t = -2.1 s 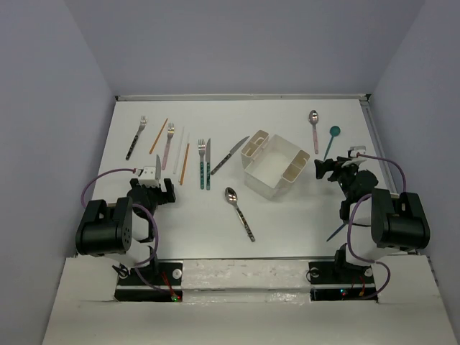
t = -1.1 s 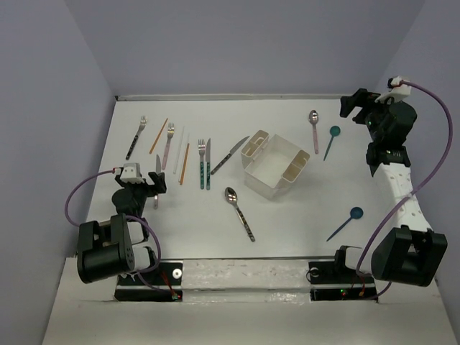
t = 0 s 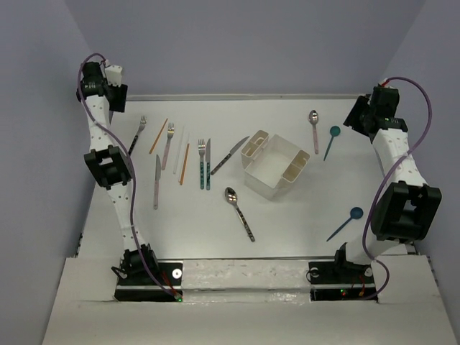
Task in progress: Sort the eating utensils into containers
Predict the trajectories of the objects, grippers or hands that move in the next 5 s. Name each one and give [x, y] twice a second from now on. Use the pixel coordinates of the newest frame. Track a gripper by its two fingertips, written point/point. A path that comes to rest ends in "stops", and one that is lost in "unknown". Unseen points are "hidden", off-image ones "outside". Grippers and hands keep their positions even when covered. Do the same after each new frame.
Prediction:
black-handled fork: [137, 137] [137, 137] [137, 137] [138, 137] [146, 111] [190, 64] [247, 71] [261, 96] [266, 108] [265, 116] [263, 121]
robot's left gripper: [111, 109]/[125, 111] [127, 134]/[137, 136] [132, 142]/[139, 143] [137, 145]/[137, 145] [137, 116]/[137, 116] [197, 75]/[197, 75] [247, 86]/[247, 86] [263, 103]/[263, 103] [267, 115]/[267, 116] [263, 123]/[264, 124] [261, 124]/[267, 130]
robot's right gripper: [346, 122]/[358, 127] [344, 127]/[356, 133] [345, 125]/[357, 131] [345, 126]/[357, 131] [348, 118]/[362, 123] [322, 96]/[336, 96] [327, 116]/[342, 115] [334, 131]/[350, 130] [338, 136]/[355, 137] [337, 140]/[354, 141] [335, 146]/[353, 149]

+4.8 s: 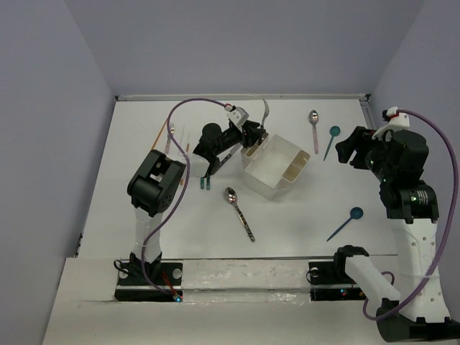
teal plastic spoon: [331, 141] [331, 141] [331, 141] [331, 141] [331, 138] [328, 114] [321, 102] [305, 127] [302, 142] [302, 149] [303, 149]
robot's left gripper: [260, 124]/[266, 129] [262, 115]/[269, 122] [213, 74]/[226, 80] [122, 131]/[138, 132] [110, 140]/[125, 140] [107, 141]/[122, 140] [99, 140]/[113, 137] [98, 141]/[111, 137] [97, 145]/[111, 142] stops
robot's right gripper: [336, 144]/[354, 146] [340, 147]/[351, 150] [345, 130]/[356, 136] [334, 135]/[343, 139] [331, 140]/[335, 141] [341, 135]/[341, 135] [318, 97]/[318, 97] [304, 121]/[304, 121] [302, 133]/[302, 133] [304, 130]/[315, 128] [334, 77]/[345, 80]

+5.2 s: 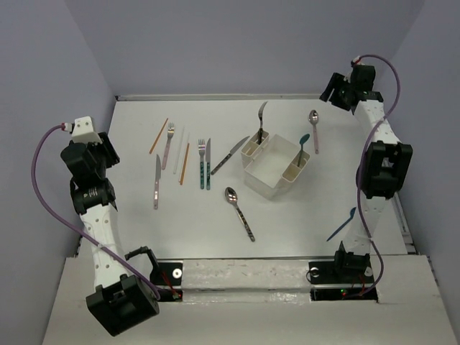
pink-handled metal spoon: [315, 130] [315, 130] [316, 130] [331, 109] [318, 104] [307, 127] [302, 134] [305, 146] [310, 147] stops
robot's left gripper: [96, 149]/[110, 145] [92, 152]/[106, 148] [89, 156]/[103, 152] [89, 158]/[103, 153] [92, 158]/[105, 153] [94, 158]/[107, 153] [95, 159]/[108, 154] [95, 159]/[108, 154] [94, 152]/[107, 148] [120, 122]/[135, 125] [121, 124]/[135, 126]
robot's right gripper: [321, 98]/[334, 103] [308, 126]/[321, 127] [316, 134]/[317, 134] [332, 112]/[332, 112] [316, 108]/[316, 108] [306, 127]/[306, 127] [301, 135]/[301, 135] [298, 140]/[308, 136] [334, 83]/[351, 84] [351, 158]/[363, 169] [342, 208]/[352, 220]

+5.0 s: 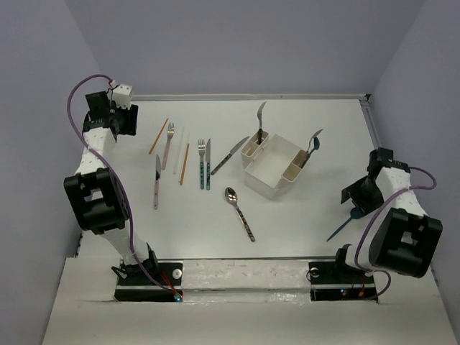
blue plastic spoon: [346, 222] [346, 222] [341, 219] [383, 123] [349, 103] [314, 127] [305, 144] [303, 148] stops
robot's left gripper: [121, 124]/[136, 126] [113, 124]/[128, 126] [99, 120]/[114, 121] [94, 118]/[111, 119] [90, 131]/[108, 131] [91, 137]/[109, 137] [99, 144]/[116, 144] [122, 138]/[138, 141] [153, 130]/[162, 133] [157, 135]/[165, 138] [159, 137]/[159, 137]
robot's right gripper: [343, 205]/[353, 217] [342, 220]/[349, 231] [342, 220]/[342, 220] [385, 129]/[385, 129] [326, 108]/[326, 108] [305, 134]/[305, 134] [303, 147]/[303, 147] [309, 137]/[319, 137] [314, 128]/[324, 128] [319, 137]/[330, 137] [326, 136]/[337, 136]

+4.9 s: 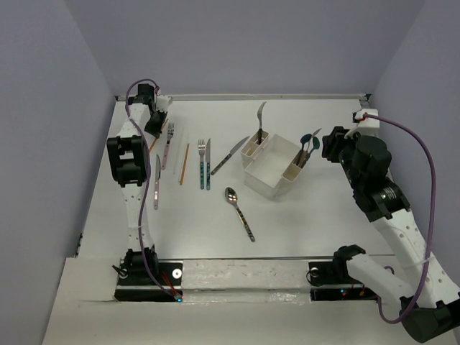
orange chopstick: [158, 136] [190, 95] [223, 54] [252, 112] [257, 121] [257, 132] [252, 136] stops
robot's left gripper: [159, 138]/[159, 138] [154, 105]/[154, 105] [221, 60]/[221, 60] [252, 113]/[252, 113] [258, 124]/[258, 124] [257, 134]/[257, 134] [250, 138]/[252, 141] [249, 137]/[254, 147] [206, 90]/[215, 95] [174, 141]/[180, 143] [178, 143]/[184, 145]
robot's right gripper: [325, 136]/[336, 136] [331, 133]/[343, 133] [323, 128]/[334, 128] [339, 130]/[350, 131] [345, 141]/[356, 142] [348, 144]/[359, 146] [349, 147]/[360, 149] [349, 147]/[361, 149] [348, 147]/[359, 149] [341, 156]/[354, 157] [341, 157]/[354, 158]

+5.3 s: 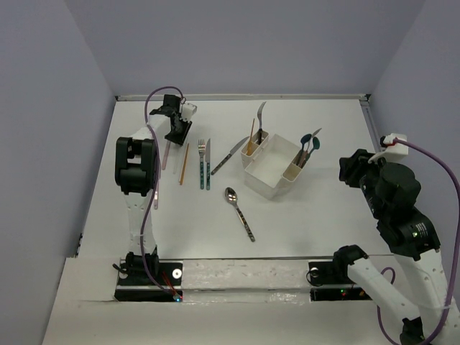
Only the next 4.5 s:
white chopstick: [179, 150] [179, 150] [192, 103] [228, 101] [256, 120] [256, 124] [253, 129] stops
robot's left gripper: [178, 143]/[183, 145] [185, 145]/[185, 145] [192, 115]/[192, 115] [234, 86]/[234, 86] [258, 119]/[258, 119] [255, 122]/[255, 122] [252, 126]/[252, 126] [239, 117]/[240, 118] [187, 135]/[191, 137] [185, 161]/[188, 162]
robot's right gripper: [341, 157]/[354, 159] [343, 158]/[355, 160] [345, 159]/[357, 160] [345, 158]/[358, 159] [353, 160]/[367, 162] [367, 165]/[380, 169] [371, 168]/[383, 173] [358, 161]/[371, 164] [327, 147]/[340, 148] [323, 152]/[336, 152]

